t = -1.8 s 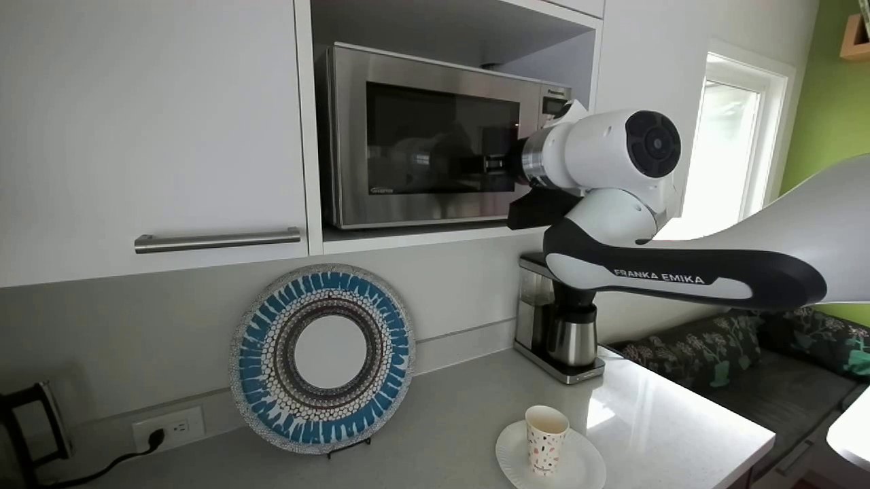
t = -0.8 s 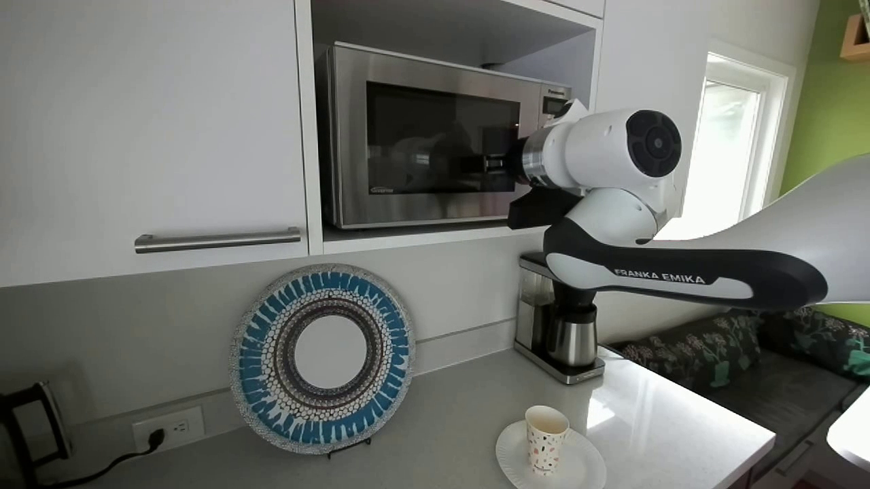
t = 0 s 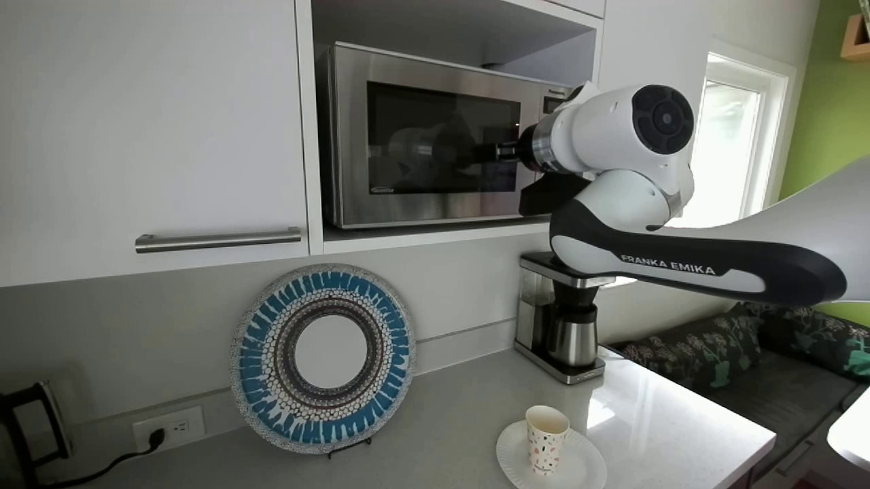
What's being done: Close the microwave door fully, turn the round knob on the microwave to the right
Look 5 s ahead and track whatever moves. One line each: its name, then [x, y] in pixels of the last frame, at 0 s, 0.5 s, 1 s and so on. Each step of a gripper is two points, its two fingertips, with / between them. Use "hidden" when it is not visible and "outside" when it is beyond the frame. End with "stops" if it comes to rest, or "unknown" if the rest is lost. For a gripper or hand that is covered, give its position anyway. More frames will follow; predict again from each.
gripper: [523, 156]/[482, 160] [560, 155]/[519, 165] [554, 170]/[515, 176] [558, 162]/[520, 169] [593, 153]/[553, 162] [588, 150]/[550, 159] [583, 148]/[546, 157] [584, 150]/[549, 162] [574, 149]/[543, 164] [562, 156]/[549, 163] [562, 155]/[552, 161]

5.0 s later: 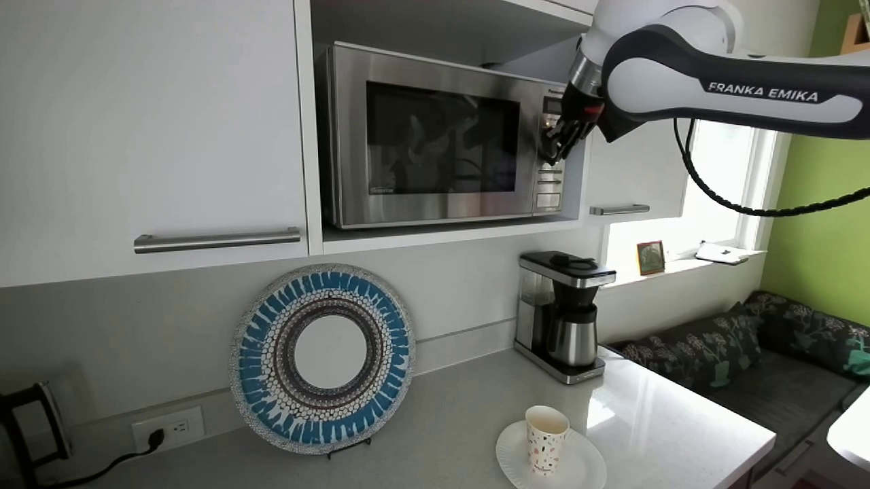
gripper: [562, 155]/[552, 161] [562, 157]/[551, 161] [563, 161]/[551, 161] [563, 164]/[550, 162] [572, 165]/[549, 162] [583, 159]/[546, 162] [571, 158]/[544, 165] [561, 159]/[550, 163] [569, 147]/[543, 161] [561, 151]/[548, 158] [562, 150]/[543, 161]

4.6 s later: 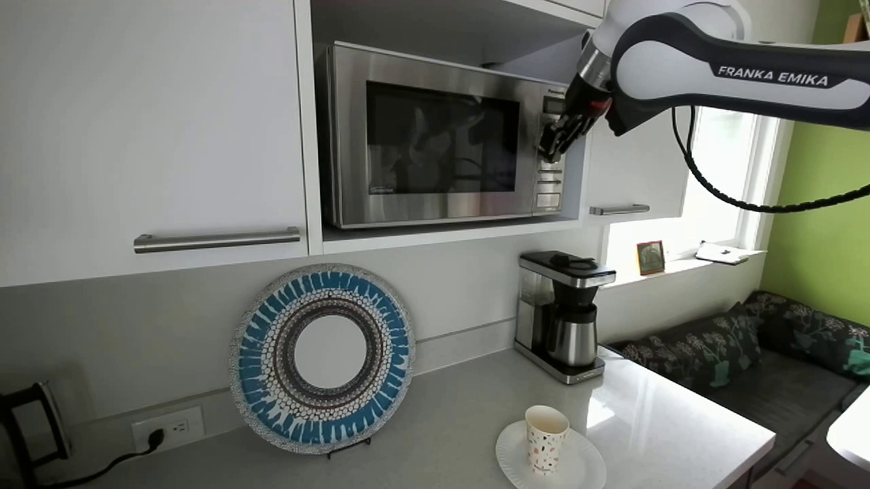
gripper: [559, 152]/[549, 158] [562, 150]/[544, 161] [560, 151]/[551, 157] [560, 152]/[551, 157] [561, 154]/[550, 156] [563, 155]/[551, 154] [564, 156]/[551, 152] [579, 154]/[555, 146] [595, 143]/[558, 136] [620, 108]/[581, 109] [652, 95]/[608, 104]

